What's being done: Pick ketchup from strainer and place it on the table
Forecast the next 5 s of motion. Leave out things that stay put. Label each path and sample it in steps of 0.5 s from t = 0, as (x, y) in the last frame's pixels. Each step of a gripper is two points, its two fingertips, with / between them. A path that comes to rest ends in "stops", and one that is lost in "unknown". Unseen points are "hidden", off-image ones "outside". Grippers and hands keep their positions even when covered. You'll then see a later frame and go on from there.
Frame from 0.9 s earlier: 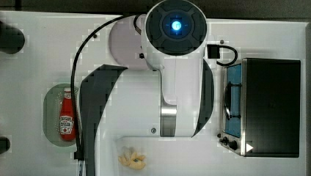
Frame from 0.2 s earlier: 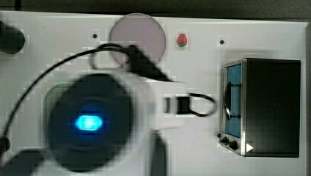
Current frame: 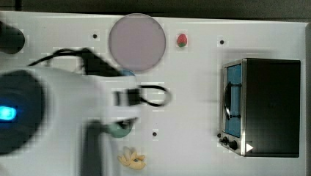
red ketchup bottle: hidden (69, 115) (69, 115) (69, 115) (69, 115) (70, 113) (70, 110) (68, 107) (46, 103) (64, 83) (124, 55)
robot gripper: (80, 125)/(135, 123) (38, 128)/(69, 132) (31, 132)/(57, 136) (39, 128)/(64, 132) (52, 121)/(77, 126) (59, 117)/(80, 121) (61, 116)/(79, 118) (59, 118)/(78, 121) (34, 119)/(53, 123) (51, 99)/(70, 105) (114, 64)/(132, 69)

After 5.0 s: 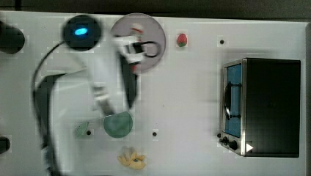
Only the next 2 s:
red ketchup bottle: (130, 53) hidden hidden (171, 91) (166, 91)
robot gripper: (119, 61)/(138, 66) (179, 63)/(197, 63) (171, 82)/(188, 83) (163, 93)/(184, 93) (158, 92)/(185, 92)

